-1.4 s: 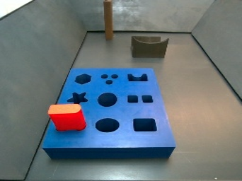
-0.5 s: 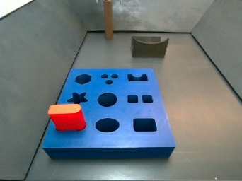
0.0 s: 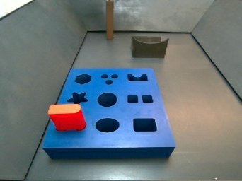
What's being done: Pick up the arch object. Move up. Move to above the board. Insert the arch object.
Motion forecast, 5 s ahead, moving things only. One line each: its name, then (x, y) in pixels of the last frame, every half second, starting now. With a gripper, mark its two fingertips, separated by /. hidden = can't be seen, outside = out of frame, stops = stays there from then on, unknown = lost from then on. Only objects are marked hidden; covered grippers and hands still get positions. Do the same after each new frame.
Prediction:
brown arch peg: (110, 20) (109, 18) (109, 17) (107, 14) (101, 7) (95, 0) (92, 0) (94, 0) (99, 0) (107, 0) (114, 3)
gripper: (117, 8)/(108, 8) (117, 9)/(108, 8) (115, 8)/(106, 8) outside outside outside outside outside outside outside outside

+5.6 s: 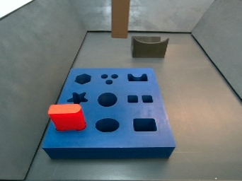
brown arch peg: (121, 6) (127, 17) (130, 26) (130, 29) (131, 31) (134, 33) (138, 38) (141, 44) (141, 48) (143, 49) (140, 50)
gripper: outside outside outside (139, 5)/outside (134, 10)/(131, 4) (136, 11)/(137, 5) (139, 23)/(139, 17) (145, 31)/(144, 25) (143, 35)/(142, 29) (146, 36)/(145, 30) (143, 38)/(141, 32)

